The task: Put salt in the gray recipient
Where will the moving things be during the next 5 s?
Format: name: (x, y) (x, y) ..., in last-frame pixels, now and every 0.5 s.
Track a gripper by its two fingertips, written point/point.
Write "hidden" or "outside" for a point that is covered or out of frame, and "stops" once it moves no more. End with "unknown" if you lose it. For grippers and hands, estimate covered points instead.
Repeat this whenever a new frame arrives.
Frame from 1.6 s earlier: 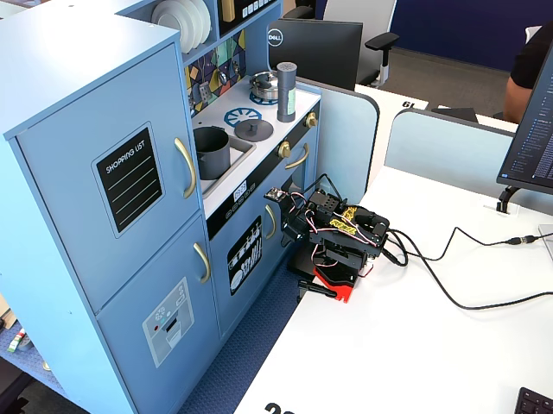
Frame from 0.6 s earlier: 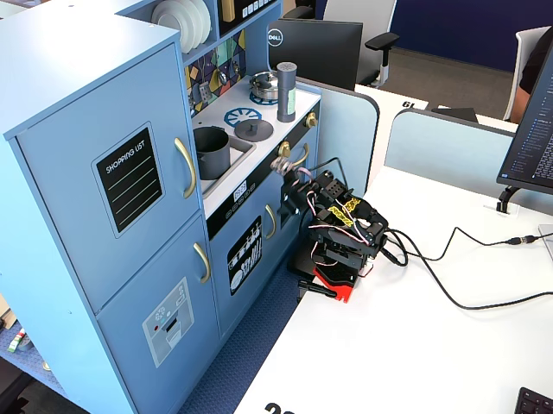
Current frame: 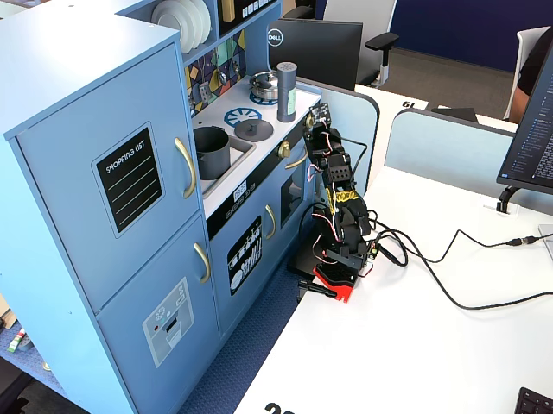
gray salt shaker: (286, 92) (286, 92) (286, 92) (286, 92) (286, 92) (283, 92) (269, 87) (237, 74) (215, 91) (206, 108) (205, 108)
black robot gripper: (308, 150)/(311, 149) (295, 130)/(306, 129) (282, 110)/(300, 109) (272, 96)/(295, 94) (265, 92)/(290, 89) (267, 89)/(287, 86) (254, 84)/(273, 81) (220, 68)/(238, 74) (202, 77)/(215, 92) (203, 88)/(204, 112) (205, 91)/(195, 112)

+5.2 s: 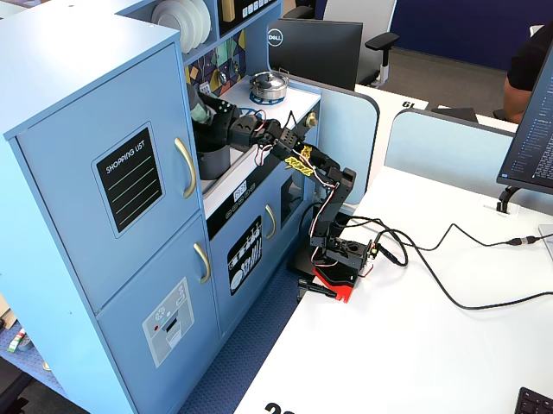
gray salt shaker: (199, 110) (195, 112) (192, 114) (193, 113) (193, 110) (192, 111) (195, 104) (206, 93) (246, 78) (280, 74) (285, 79)
black robot gripper: (199, 93)/(188, 113) (195, 95)/(184, 115) (193, 98)/(182, 117) (193, 96)/(182, 115) (193, 94)/(183, 113) (193, 95)/(182, 114) (193, 87)/(185, 107) (199, 75)/(200, 98) (236, 64)/(246, 81) (266, 69)/(285, 72) (270, 76)/(290, 74)

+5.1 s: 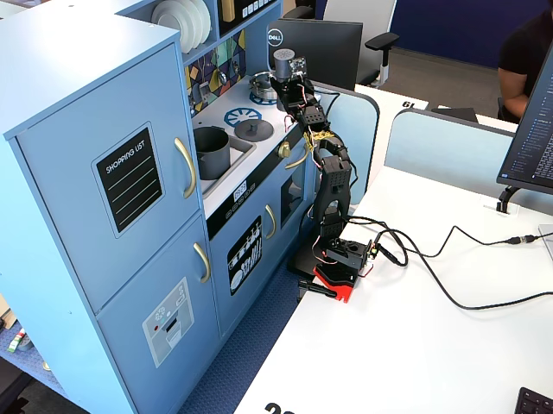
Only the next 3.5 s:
gray salt shaker: (285, 80) (283, 90) stops
black robot gripper: (270, 78)/(289, 75) (268, 88)/(287, 85) (268, 89)/(287, 86) (265, 90)/(288, 87) (266, 92)/(291, 89) (281, 108)/(302, 105) (271, 171)/(283, 168) (259, 224)/(264, 220)

